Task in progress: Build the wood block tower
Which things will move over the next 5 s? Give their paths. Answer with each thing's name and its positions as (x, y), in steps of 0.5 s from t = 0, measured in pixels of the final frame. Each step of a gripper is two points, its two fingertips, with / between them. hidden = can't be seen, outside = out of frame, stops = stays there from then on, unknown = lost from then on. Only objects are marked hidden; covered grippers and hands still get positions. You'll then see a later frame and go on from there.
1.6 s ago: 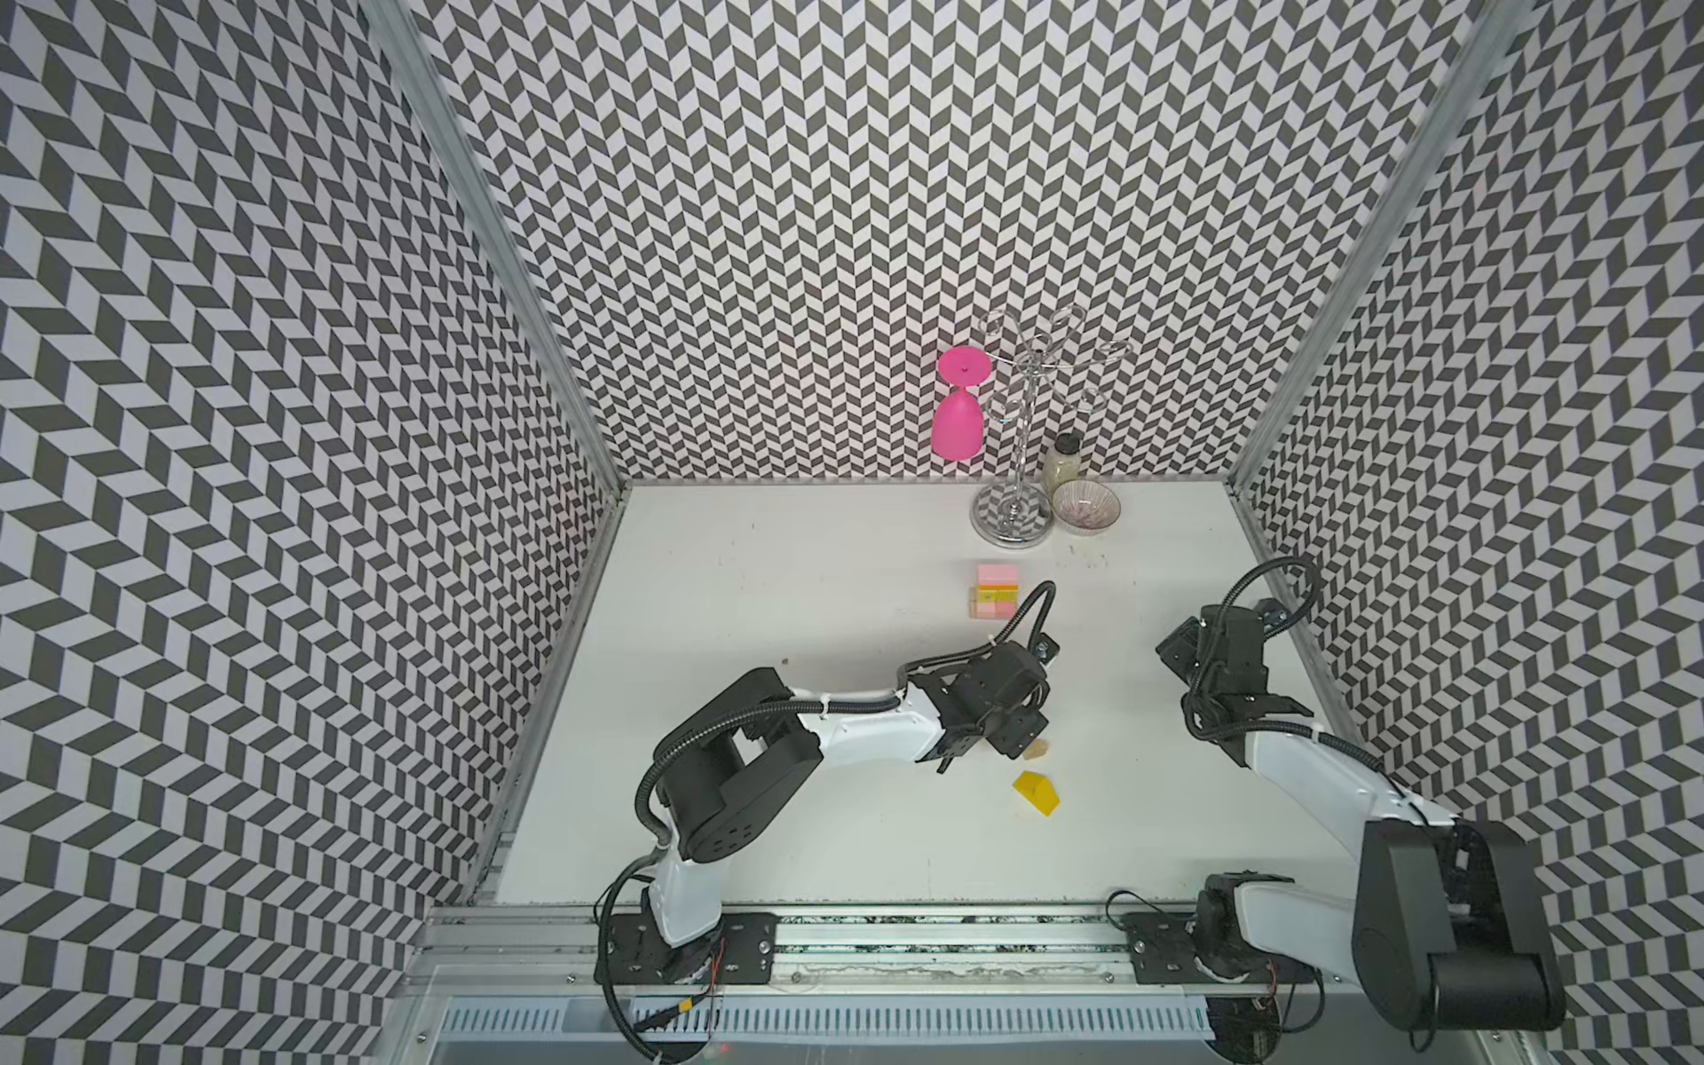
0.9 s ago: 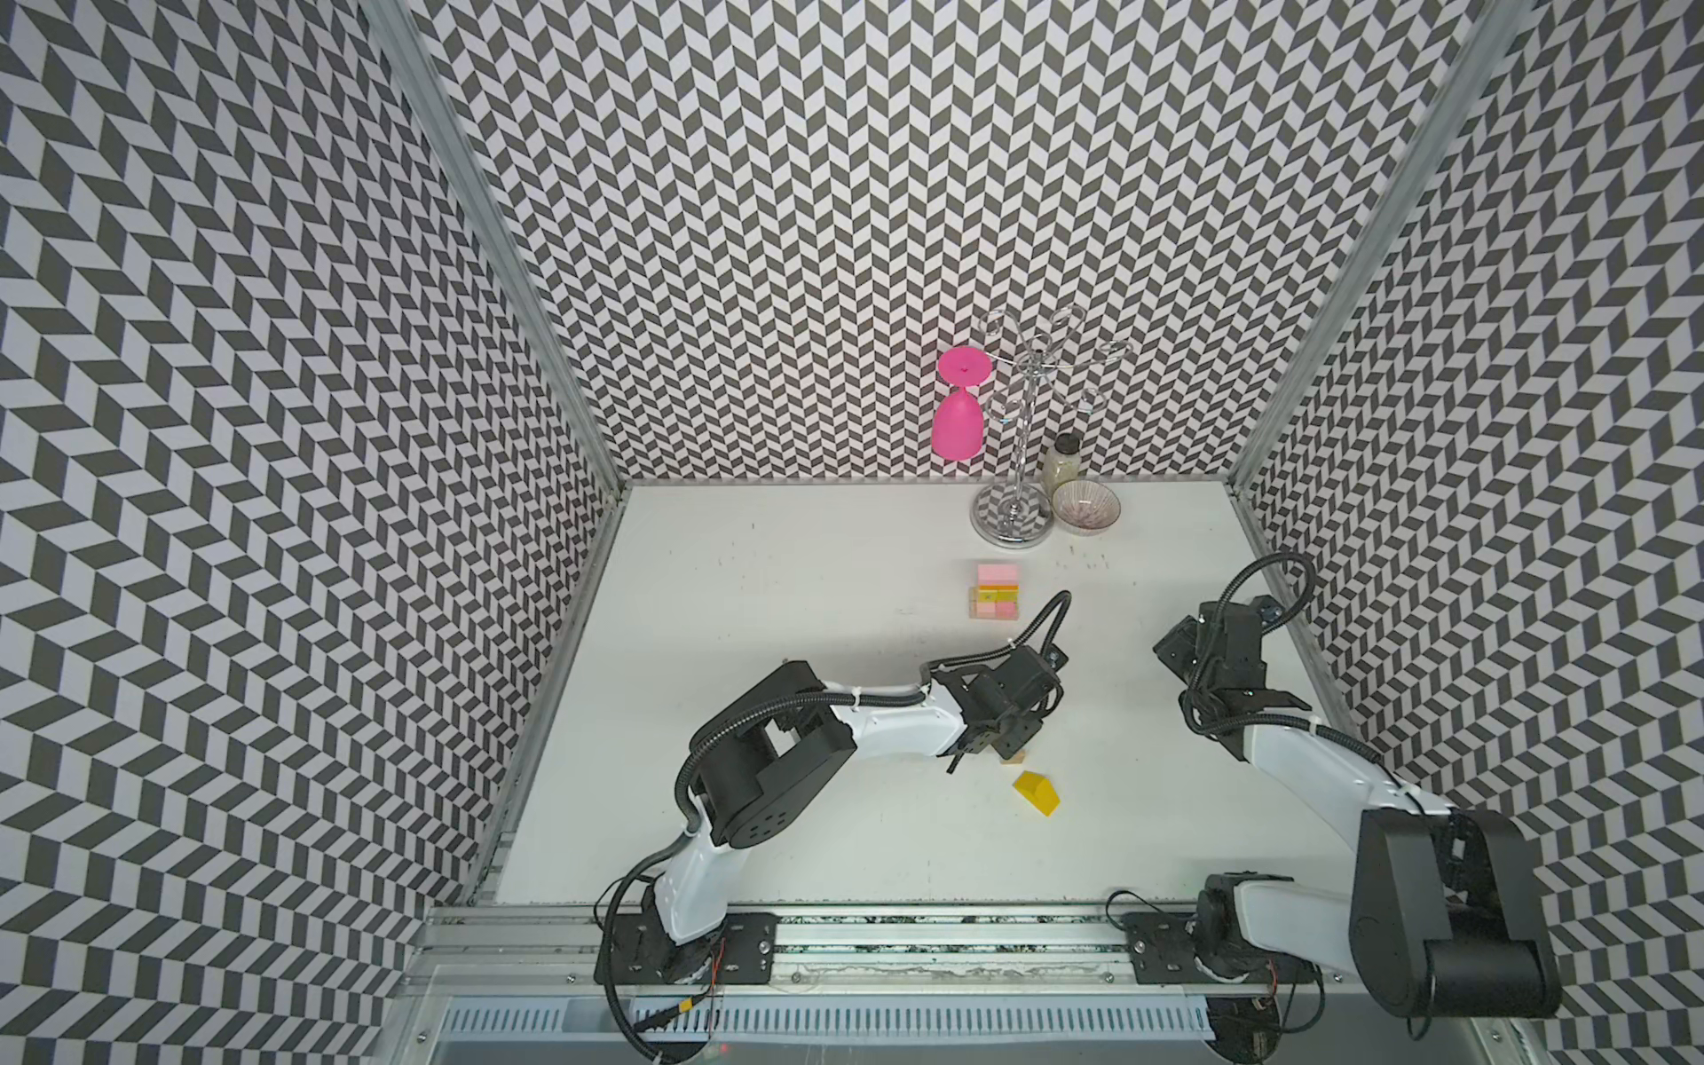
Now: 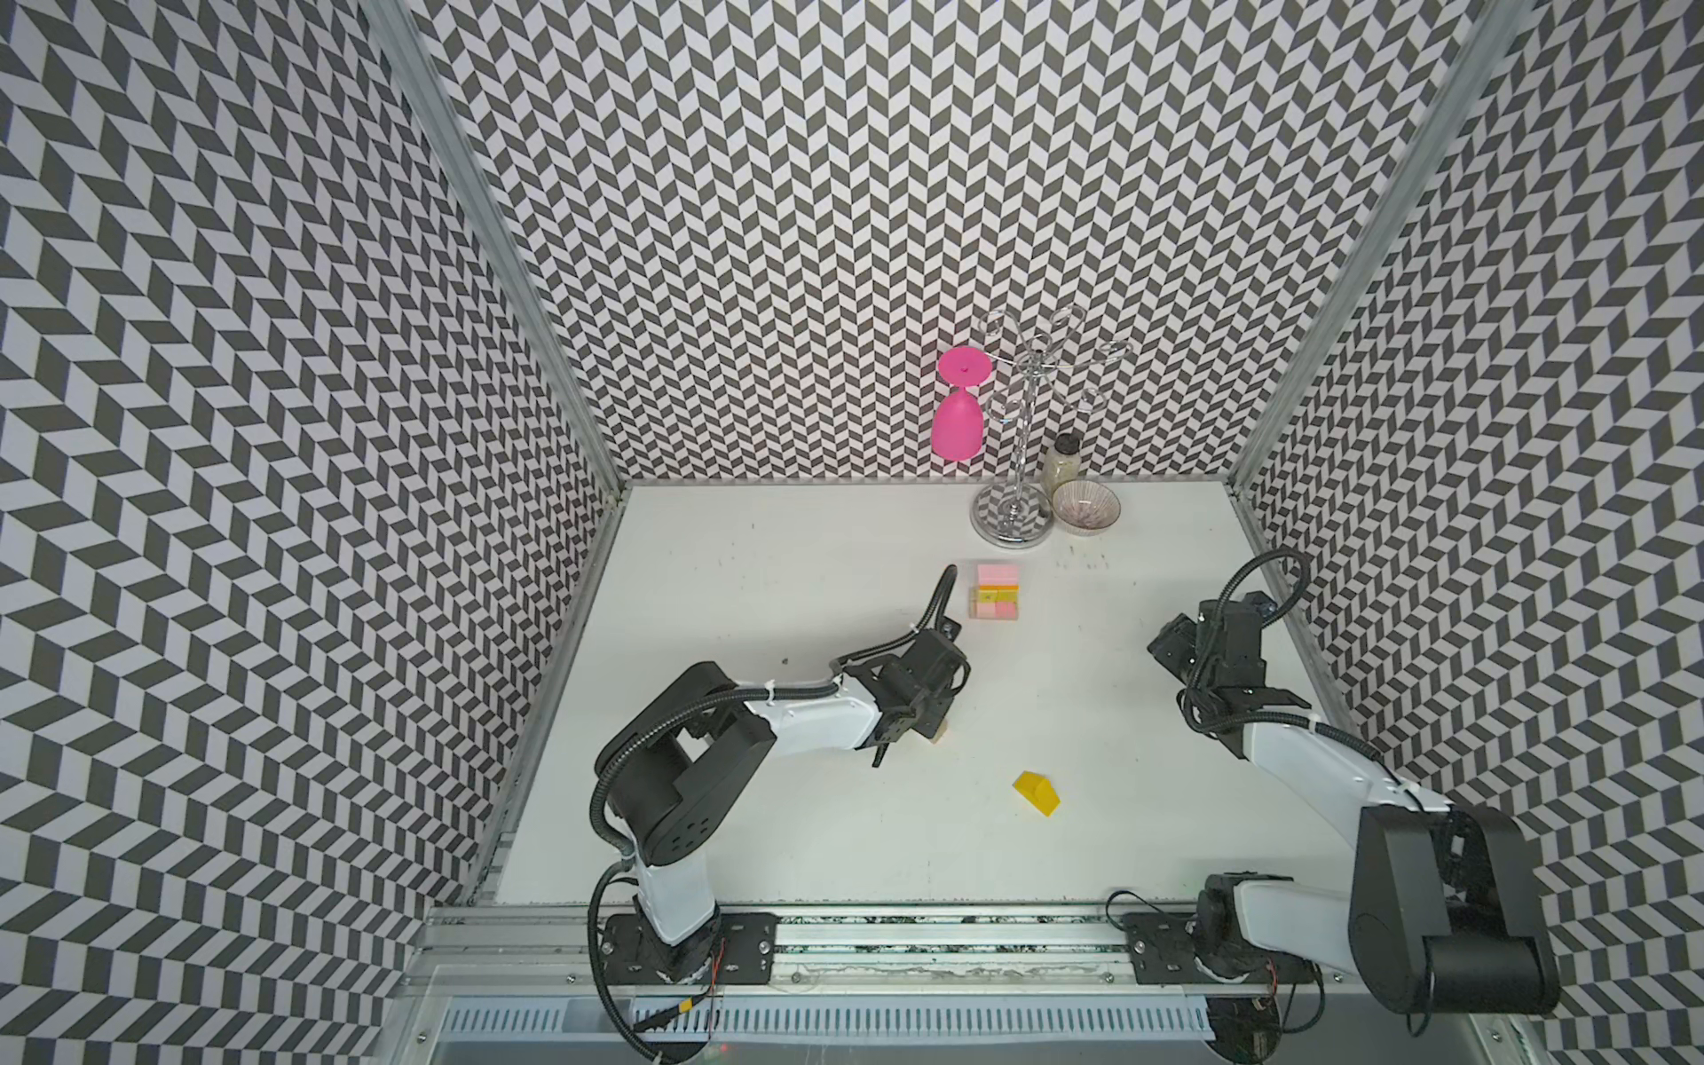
natural wood arch block: (929, 727) (920, 722) (910, 717) (906, 714) (905, 706) (889, 711) hidden hidden hidden hidden hidden
left gripper: (924, 735)/(942, 716) (863, 705)/(882, 722) (803, 674)/(822, 728) (789, 666)/(807, 730) (801, 668)/(820, 730) (839, 682)/(841, 735) (860, 686)/(853, 735) (882, 691)/(866, 735) stops
right gripper: (1150, 650)/(1182, 618) (1053, 682)/(1085, 687) (957, 715)/(989, 756) (916, 732)/(948, 776) (913, 727)/(948, 775) (895, 730)/(937, 772) (886, 733)/(931, 770) (878, 737)/(925, 767) (898, 726)/(942, 758) (925, 712)/(964, 748) (940, 703)/(977, 743)

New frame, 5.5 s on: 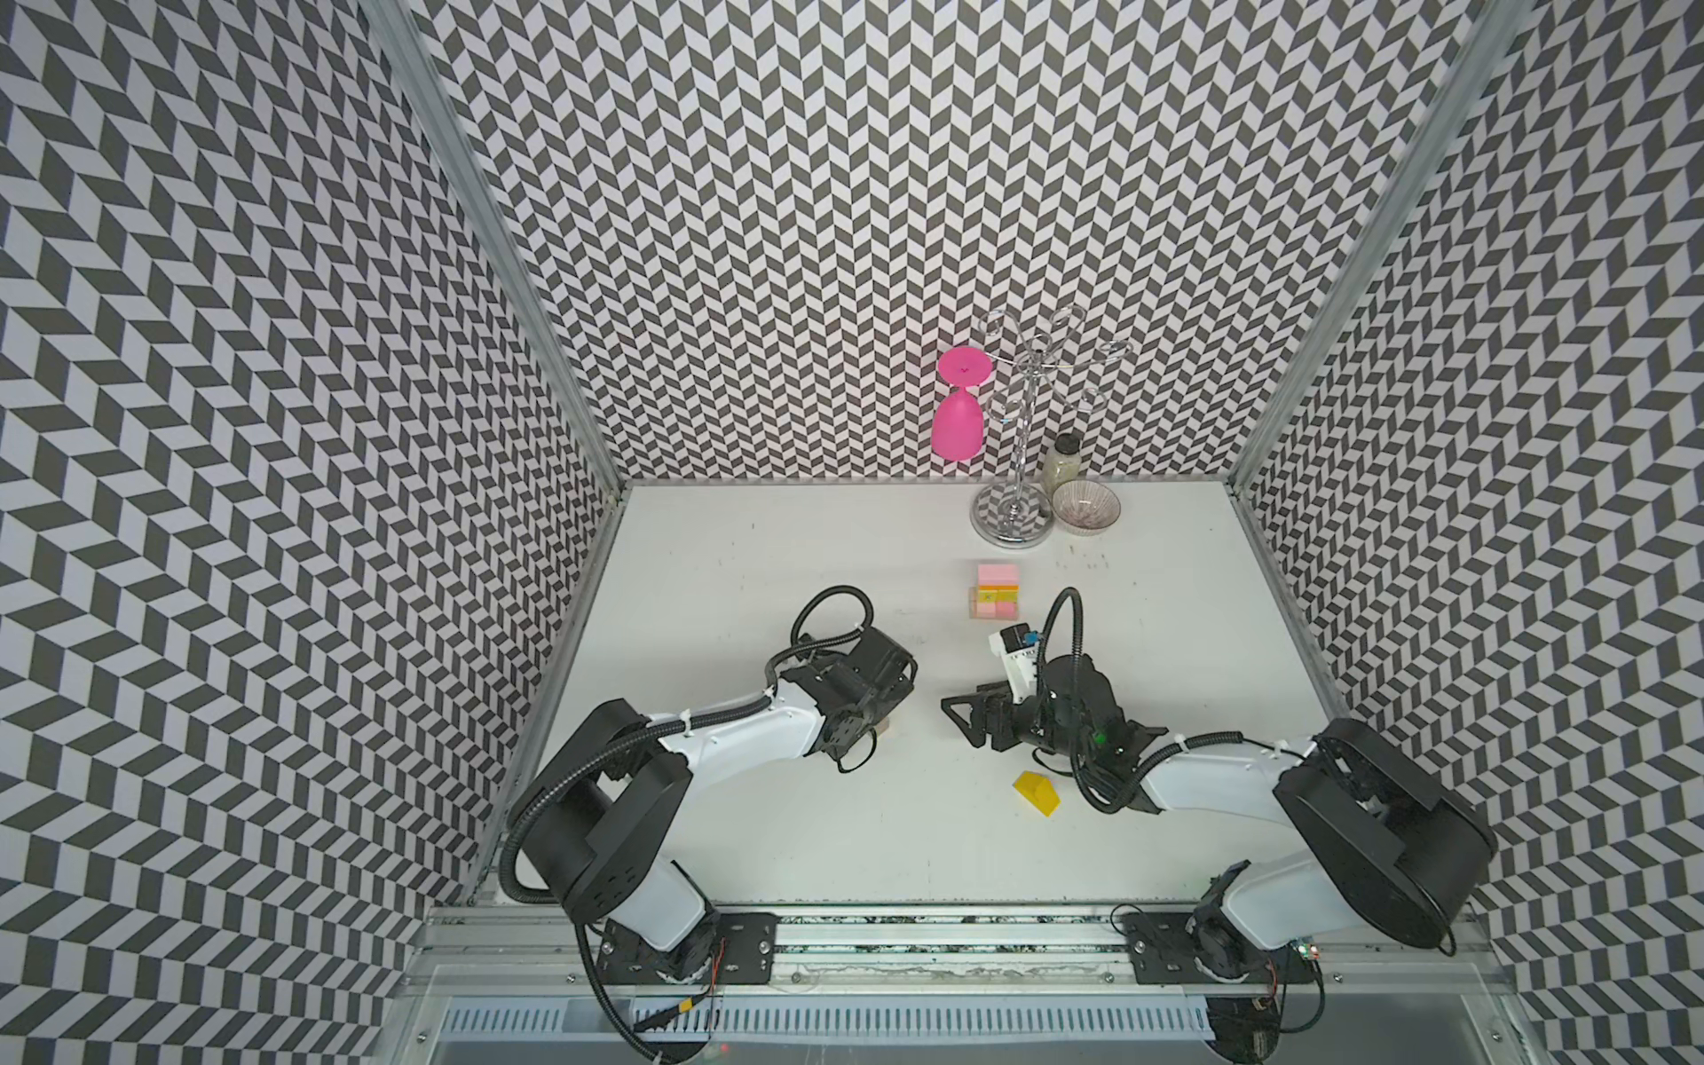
left gripper: (892, 692)/(871, 727) (772, 659)/(795, 698) (746, 652)/(776, 699) stops
right gripper: (942, 703)/(977, 743) (896, 734)/(926, 774) (876, 736)/(899, 776) (893, 703)/(907, 745) (889, 710)/(904, 752) (870, 706)/(882, 748) (849, 698)/(857, 738) (849, 691)/(857, 727) (852, 682)/(860, 711) (920, 623)/(929, 654) (967, 574)/(978, 607)

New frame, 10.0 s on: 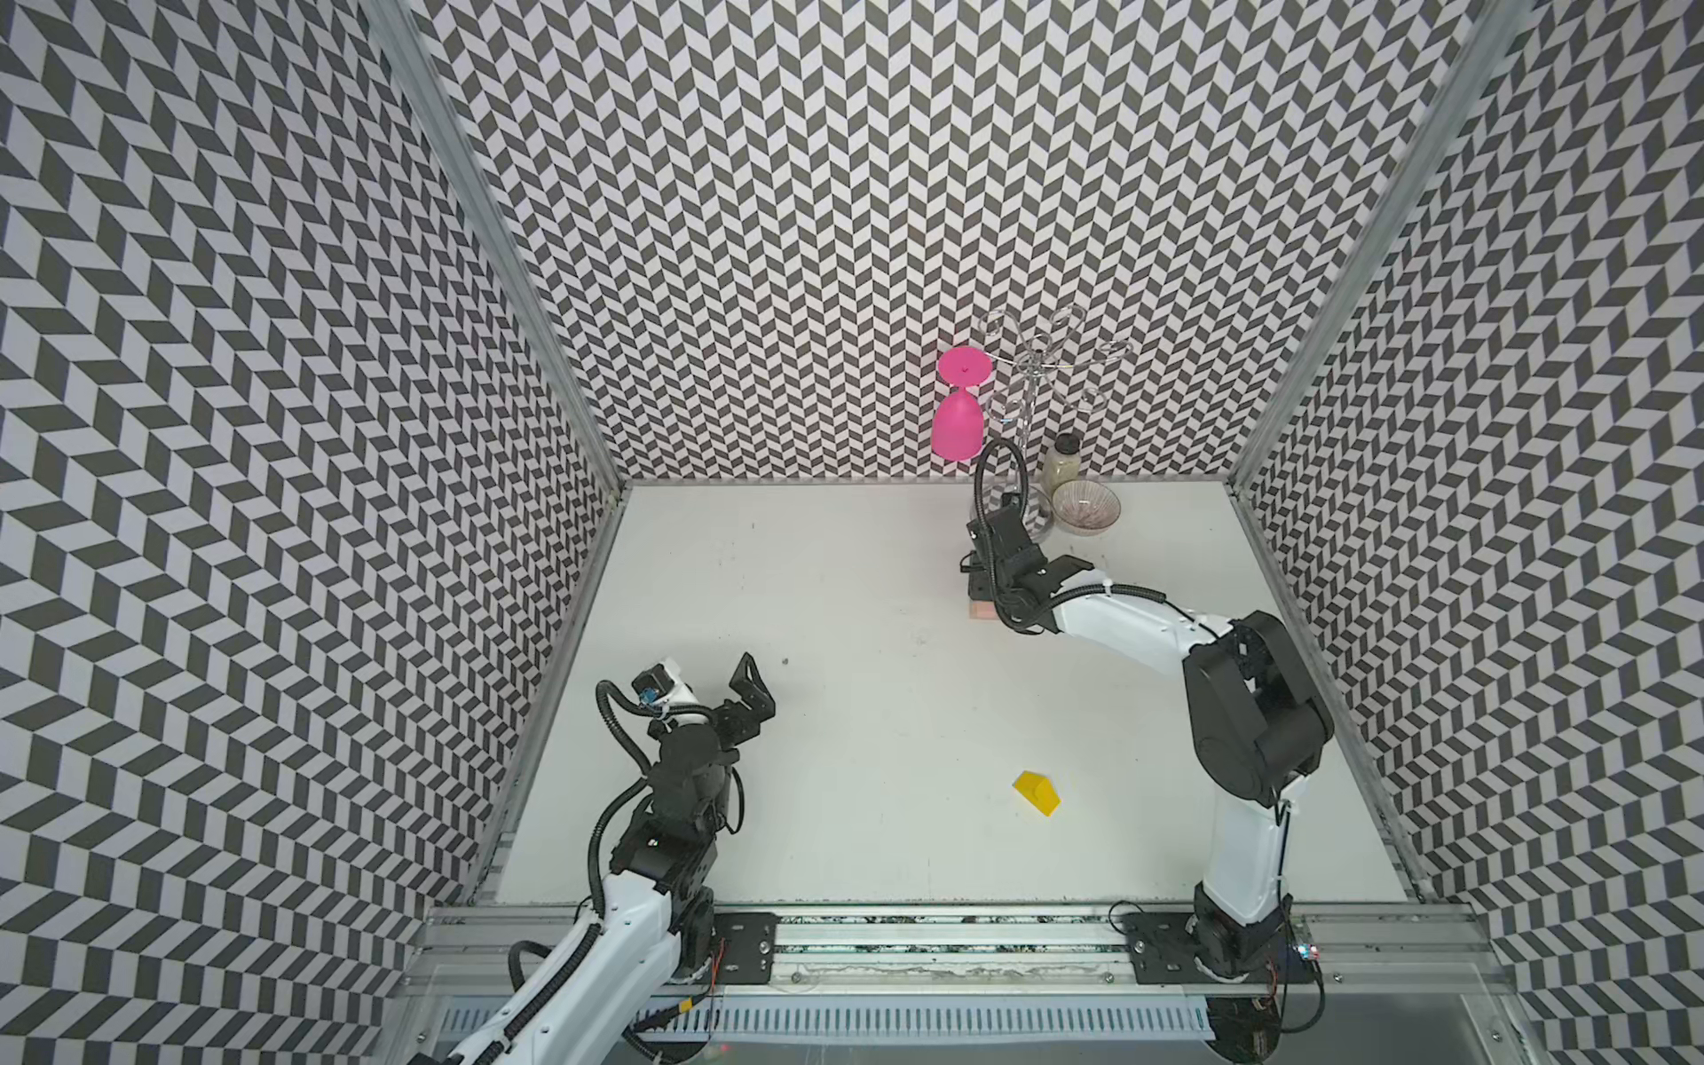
right gripper: (967, 564)/(977, 596) (969, 564)/(977, 596) (969, 564)/(977, 596) (967, 561)/(974, 596) (967, 558)/(971, 596) (967, 555)/(969, 596) (968, 554)/(969, 596) (994, 595)/(990, 639) (1002, 707)/(1011, 752) (989, 771)/(1009, 815) (989, 798)/(1008, 837)

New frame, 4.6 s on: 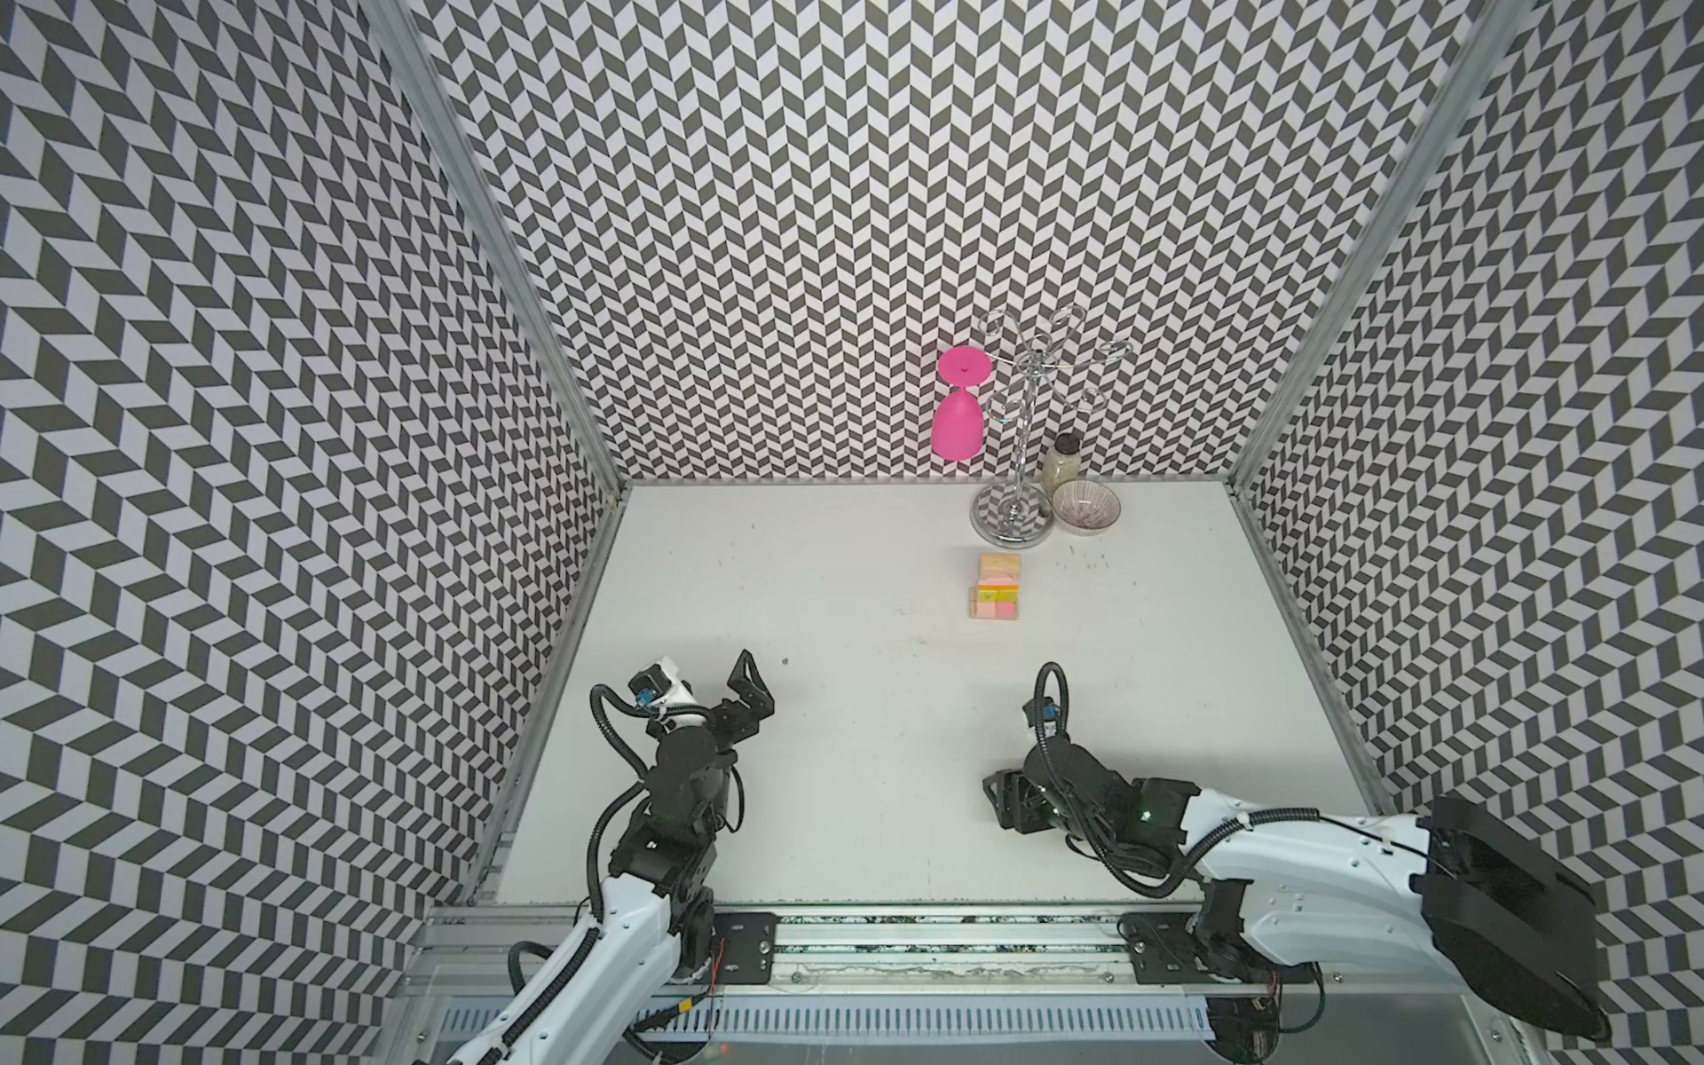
yellow triangular block: hidden hidden hidden hidden (961, 636) (961, 569) (986, 575) (1009, 559) (999, 557) stops
left gripper: (745, 650)/(772, 706) (745, 650)/(772, 706) (745, 650)/(772, 707) (744, 651)/(770, 709) (743, 653)/(770, 712) (750, 655)/(775, 715) (784, 658)/(794, 728) (819, 669)/(819, 743) (854, 680)/(846, 753) stops
right gripper: (985, 783)/(1006, 825) (990, 804)/(1008, 841) (985, 784)/(1001, 809) (967, 719)/(984, 723) (954, 650)/(971, 637) (959, 582)/(969, 563) (988, 586)/(989, 565) (1014, 572)/(1012, 550) (1004, 568)/(1002, 547) stops

